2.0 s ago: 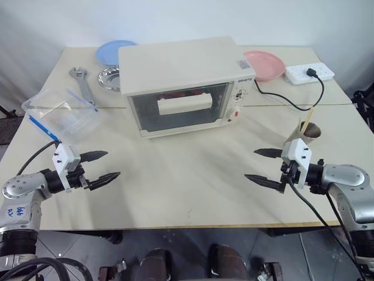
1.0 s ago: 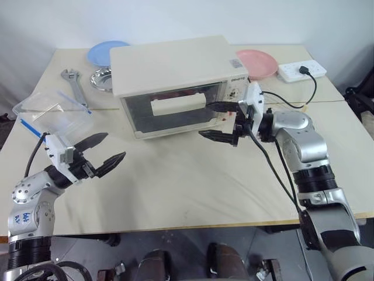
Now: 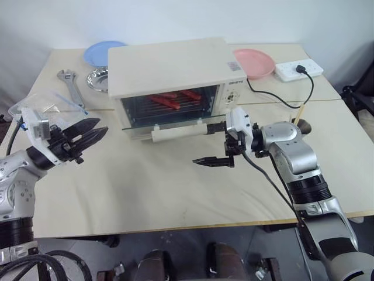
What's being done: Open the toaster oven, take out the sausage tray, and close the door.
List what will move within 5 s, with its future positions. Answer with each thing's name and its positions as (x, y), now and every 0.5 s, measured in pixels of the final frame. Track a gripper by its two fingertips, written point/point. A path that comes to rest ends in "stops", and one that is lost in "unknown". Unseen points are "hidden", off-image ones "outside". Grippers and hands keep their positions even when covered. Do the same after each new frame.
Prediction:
glass oven door with white handle: (174, 128) (178, 135) (181, 146) (182, 153) (179, 156) (177, 157) (176, 157) (176, 157) (176, 157) (177, 157) (180, 156)
metal baking tray: (168, 100) (171, 99) (171, 99) (170, 98) (167, 97) (165, 97) (165, 97) (165, 100) (167, 107) (169, 117) (175, 125)
red sausage: (162, 95) (165, 94) (165, 94) (164, 93) (161, 93) (160, 93) (159, 93) (159, 95) (160, 101) (163, 110) (168, 119)
red sausage: (164, 102) (167, 101) (167, 101) (167, 100) (163, 100) (162, 100) (161, 100) (161, 102) (163, 110) (167, 121) (171, 130)
red sausage: (188, 93) (191, 93) (191, 93) (190, 91) (187, 90) (186, 91) (185, 91) (186, 93) (188, 98) (191, 108) (197, 116)
left gripper: (100, 119)/(108, 128) (135, 121)/(137, 124) (152, 139)/(153, 140) (159, 143)/(159, 145) (152, 129)/(154, 132) (119, 120)/(143, 131) (113, 133)/(136, 139) (109, 133)/(131, 140) (112, 125)/(134, 133) (114, 121)/(135, 128) (107, 124)/(129, 131)
right gripper: (194, 129)/(192, 161) (198, 138)/(196, 169) (238, 157)/(237, 183) (209, 141)/(205, 154) (186, 119)/(183, 125) (178, 107)/(178, 114) (177, 106)/(177, 109) (178, 109)/(178, 112) (180, 115)/(180, 118) (183, 125)/(183, 128) (190, 135)/(190, 138)

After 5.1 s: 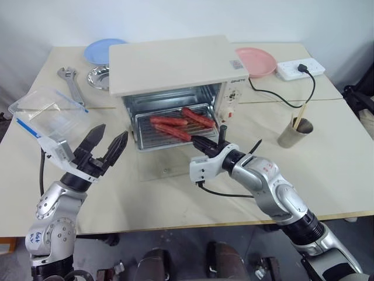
metal baking tray: (176, 127) (174, 134) (169, 143) (171, 145) (173, 151) (171, 158) (172, 168) (166, 168) (147, 167) (119, 175) (95, 187)
red sausage: (169, 121) (163, 133) (159, 145) (158, 149) (160, 156) (161, 162) (162, 172) (158, 174) (142, 173) (116, 180) (88, 188)
red sausage: (172, 132) (169, 144) (165, 154) (164, 158) (165, 165) (165, 171) (166, 180) (163, 181) (150, 178) (126, 182) (102, 189)
red sausage: (198, 118) (197, 121) (192, 126) (194, 130) (195, 137) (193, 143) (192, 153) (187, 150) (165, 143) (133, 146) (108, 156)
left gripper: (105, 124)/(127, 131) (113, 136)/(129, 143) (134, 157)/(137, 159) (139, 155)/(139, 158) (142, 158)/(141, 161) (142, 166)/(141, 169) (144, 174)/(143, 177) (140, 178)/(140, 181) (125, 184)/(125, 187) (101, 198)/(103, 201) (81, 214)/(83, 218)
right gripper: (191, 136)/(192, 140) (190, 145)/(192, 147) (189, 152)/(190, 155) (188, 157)/(189, 160) (187, 164)/(188, 167) (187, 166)/(189, 174) (190, 157)/(192, 186) (208, 150)/(209, 186) (230, 159)/(231, 178) (228, 165)/(228, 167) (218, 163)/(218, 165)

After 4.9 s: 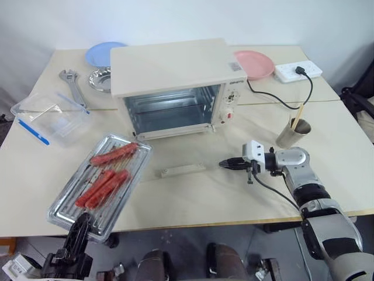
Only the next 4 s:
glass oven door with white handle: (181, 156) (180, 156) (180, 140) (175, 110) (173, 110) (177, 110) (186, 109) (182, 109) (167, 111)
metal baking tray: (101, 187) (72, 186) (66, 197) (86, 193) (130, 187) (166, 176) (189, 167) (187, 172) (178, 172)
red sausage: (95, 188) (62, 188) (56, 199) (77, 192) (122, 181) (157, 171) (182, 159) (182, 163) (174, 164)
red sausage: (107, 189) (81, 191) (68, 197) (88, 193) (130, 186) (161, 179) (184, 167) (183, 174) (173, 176)
red sausage: (114, 155) (84, 160) (75, 169) (99, 165) (149, 161) (185, 163) (212, 159) (210, 166) (201, 166)
left gripper: (86, 213)/(88, 217) (61, 219)/(63, 222) (58, 228)/(60, 231) (75, 220)/(77, 223) (109, 205)/(110, 208) (139, 184)/(138, 187) (161, 167)/(159, 170) (162, 165)/(158, 169) (115, 161)/(124, 172)
right gripper: (219, 163)/(219, 165) (212, 162)/(212, 163) (208, 140)/(208, 143) (209, 113)/(210, 119) (223, 120)/(224, 141) (238, 128)/(239, 153) (248, 130)/(248, 157) (248, 129)/(248, 157) (243, 137)/(243, 164)

